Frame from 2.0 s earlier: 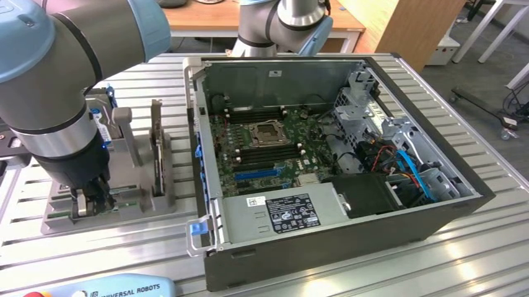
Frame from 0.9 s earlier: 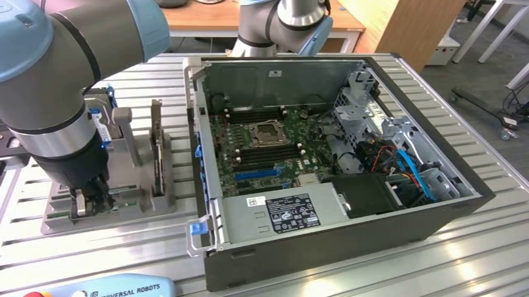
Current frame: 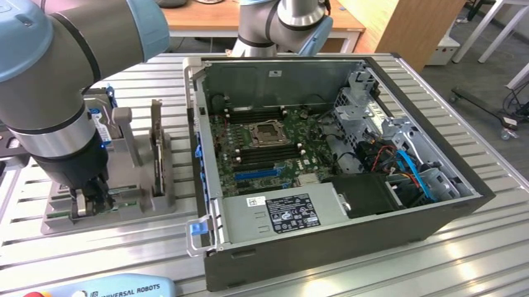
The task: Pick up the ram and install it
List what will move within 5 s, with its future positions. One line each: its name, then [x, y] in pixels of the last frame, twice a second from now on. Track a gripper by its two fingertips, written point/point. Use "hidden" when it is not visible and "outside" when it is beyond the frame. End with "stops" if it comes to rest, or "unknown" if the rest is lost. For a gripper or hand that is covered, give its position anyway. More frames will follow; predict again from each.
green RAM stick: [92, 212] [92, 212] [92, 211] [91, 210] [89, 207] [86, 203] [83, 200] [80, 195] [76, 190] [72, 184] [68, 178]
gripper: [105, 206]/[105, 206] [105, 205]/[105, 206] [105, 204]/[104, 205] [104, 203]/[103, 204] [102, 200]/[102, 201] [100, 197]/[100, 198] [98, 193]/[98, 194] [95, 188]/[95, 189] [92, 182]/[92, 183] [89, 177]/[89, 178] [85, 171]/[85, 172]

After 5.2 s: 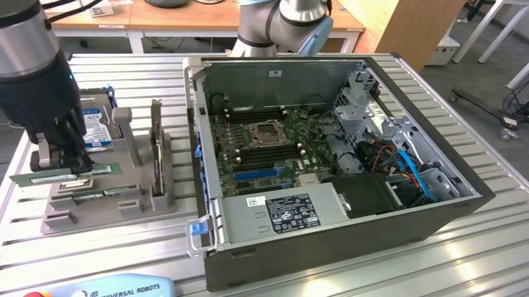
green RAM stick: [66, 175] [61, 164] [55, 153] [50, 142] [46, 136] [44, 132] [42, 129] [40, 126] [47, 126] [58, 125] [74, 124]
gripper: [84, 168]/[83, 169] [80, 161]/[79, 162] [72, 147]/[71, 148] [63, 132]/[63, 133] [60, 126]/[60, 128] [57, 121]/[56, 122] [55, 118]/[55, 119] [55, 118]/[55, 119] [61, 118]/[61, 119] [75, 117]/[75, 118] [93, 116]/[93, 117]

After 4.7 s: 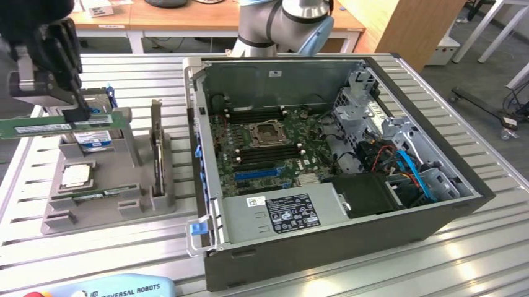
green RAM stick: [63, 125] [81, 123] [99, 122] [116, 120] [134, 119] [152, 118] [168, 117] [183, 116] [199, 115] [215, 114] [231, 113]
gripper: [81, 116]/[81, 118] [101, 115]/[101, 116] [120, 114]/[120, 115] [138, 113]/[137, 114] [156, 112]/[156, 113] [172, 111]/[172, 112] [188, 110]/[188, 111] [202, 109]/[202, 110] [217, 108]/[217, 109] [234, 107]/[234, 108] [249, 106]/[250, 107]

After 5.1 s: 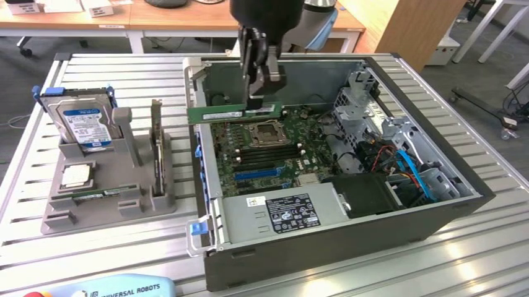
green RAM stick: [235, 113] [249, 112] [263, 111] [276, 110] [286, 109] [291, 108] [290, 107] [289, 104] [287, 101] [286, 98] [283, 95]
gripper: [253, 106]/[253, 107] [267, 105]/[267, 106] [280, 104]/[281, 105] [293, 103]/[293, 104] [304, 102]/[305, 103] [307, 102]/[308, 103] [306, 100]/[306, 101] [304, 96]/[304, 97] [302, 93]/[302, 93] [300, 90]/[301, 90] [298, 87]/[299, 87]

